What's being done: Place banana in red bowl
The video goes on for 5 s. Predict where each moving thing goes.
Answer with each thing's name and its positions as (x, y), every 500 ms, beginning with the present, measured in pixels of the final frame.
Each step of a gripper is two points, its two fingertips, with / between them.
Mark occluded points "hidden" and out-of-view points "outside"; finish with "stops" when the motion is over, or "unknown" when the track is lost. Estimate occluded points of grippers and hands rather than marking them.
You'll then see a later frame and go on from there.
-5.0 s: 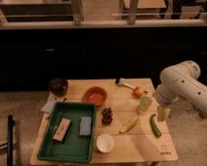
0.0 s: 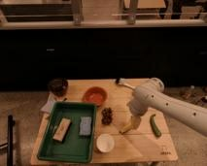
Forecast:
robot's right gripper: (132, 126)/(128, 104) (131, 127)/(127, 105) (131, 127)/(127, 106) (130, 128)/(127, 107) (130, 129)/(127, 108) (130, 129)/(127, 109) stops

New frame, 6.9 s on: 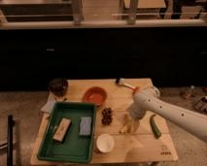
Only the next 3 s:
yellow banana: (129, 126) (129, 126) (129, 126) (129, 125) (128, 124) (128, 122) (128, 119)
robot's right gripper: (131, 129)/(127, 110) (132, 129)/(126, 110) (131, 129)/(126, 110) (130, 123)/(128, 116) (129, 120)/(129, 119) (128, 119)/(128, 118) (129, 117)/(128, 115)

